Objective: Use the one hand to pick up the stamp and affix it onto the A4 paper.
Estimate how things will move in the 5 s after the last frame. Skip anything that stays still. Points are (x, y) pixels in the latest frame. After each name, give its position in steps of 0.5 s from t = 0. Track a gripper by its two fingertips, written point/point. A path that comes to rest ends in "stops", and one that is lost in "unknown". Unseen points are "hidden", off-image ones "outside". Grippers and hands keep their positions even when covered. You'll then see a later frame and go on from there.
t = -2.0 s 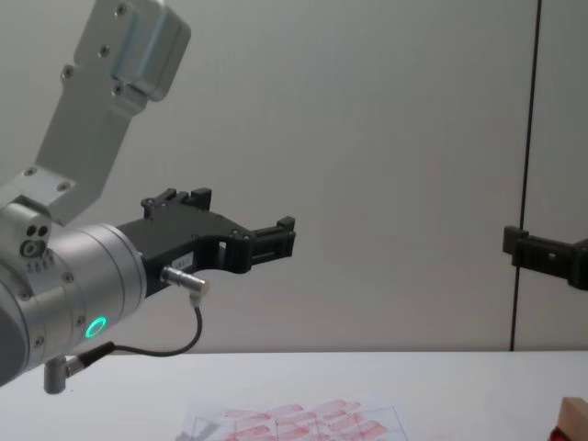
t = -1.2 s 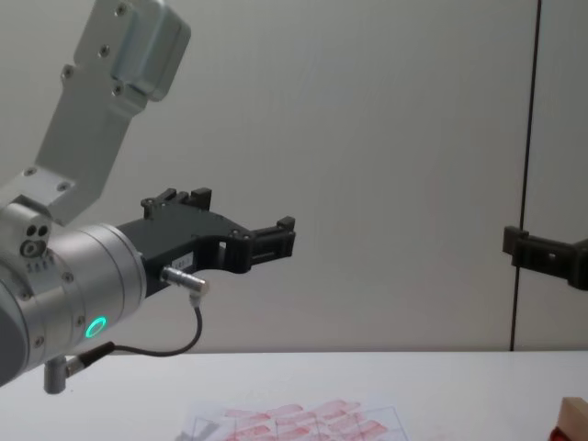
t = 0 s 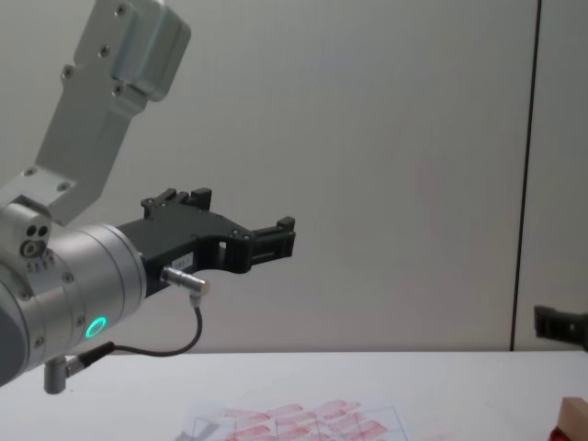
wooden block stamp: (579, 424) (579, 424) (579, 424) (579, 424) (579, 424) (582, 424) (582, 428) (569, 409) (538, 354) (496, 320) (415, 369)
right gripper: (540, 320)/(586, 308) (539, 359)/(586, 348) (537, 385)/(586, 374) (548, 405)/(586, 394) (569, 406)/(586, 399) (575, 408)/(586, 404) (574, 414)/(586, 410) (561, 395)/(576, 390) (530, 336)/(547, 332) (487, 299)/(506, 295) (406, 348)/(424, 343)

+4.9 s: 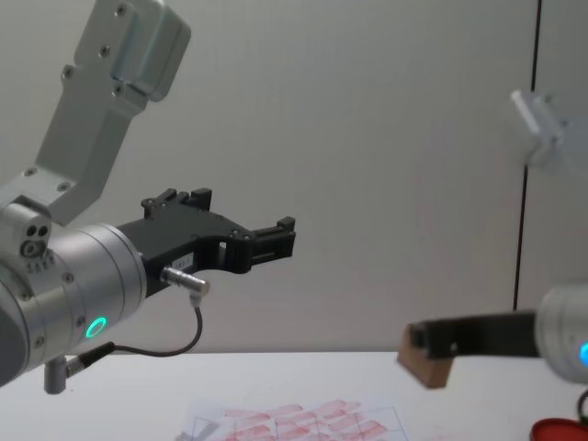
wooden block stamp: (425, 356) (374, 418) hidden hidden hidden hidden hidden (377, 409) (455, 372) (531, 349) (573, 388)
white paper with red stamp marks: (297, 428) (297, 428) (297, 428) (288, 432) (283, 432) (284, 426) (286, 420) (286, 418) (286, 421) stops
right gripper: (416, 335)/(435, 331) (363, 399)/(381, 393) (339, 439)/(357, 434) (324, 439)/(342, 438) (318, 437)/(336, 436) (324, 428)/(343, 425) (330, 418)/(349, 413) (365, 397)/(384, 391) (443, 357)/(462, 352) (519, 333)/(538, 328) (564, 375)/(583, 371)

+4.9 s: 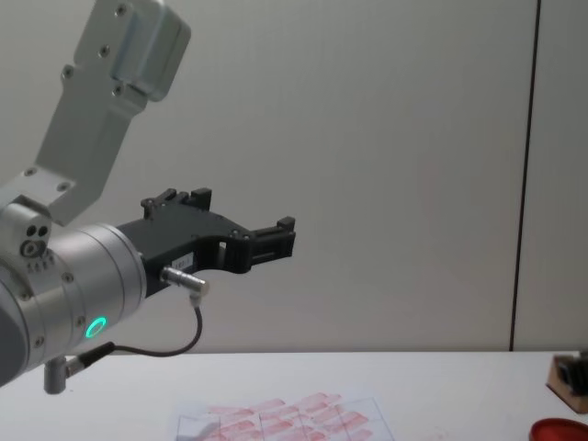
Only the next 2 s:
wooden block stamp: (571, 384) (578, 405) (582, 417) stops
right gripper: (563, 370)/(582, 366) (567, 395)/(586, 390) (561, 396)/(586, 389) (550, 347)/(586, 338) (554, 306)/(586, 297)

